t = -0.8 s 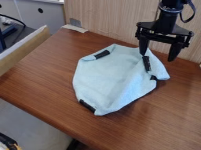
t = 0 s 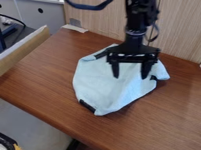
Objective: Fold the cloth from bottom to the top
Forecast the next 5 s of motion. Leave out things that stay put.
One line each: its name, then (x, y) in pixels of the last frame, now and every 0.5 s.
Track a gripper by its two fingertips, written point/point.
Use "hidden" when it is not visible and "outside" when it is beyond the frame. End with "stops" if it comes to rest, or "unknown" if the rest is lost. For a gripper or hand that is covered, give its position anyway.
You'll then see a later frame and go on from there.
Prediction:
light blue cloth: (117, 78) (117, 78) (117, 78) (117, 77) (117, 77) (116, 79) (113, 80) (120, 73) (123, 72) stops
black robot gripper: (116, 78)/(144, 79) (92, 93)/(118, 91) (75, 108)/(101, 106) (73, 111)/(97, 109) (80, 110)/(97, 109) (86, 112)/(90, 113) (80, 111)/(84, 111) (94, 85)/(98, 86) (113, 73)/(117, 74) (123, 74)/(126, 74) (123, 78)/(126, 78)

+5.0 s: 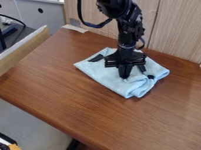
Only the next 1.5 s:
black robot gripper: (123, 78)/(126, 78) (117, 79)/(127, 79) (109, 79)/(130, 78) (109, 70)/(132, 70)

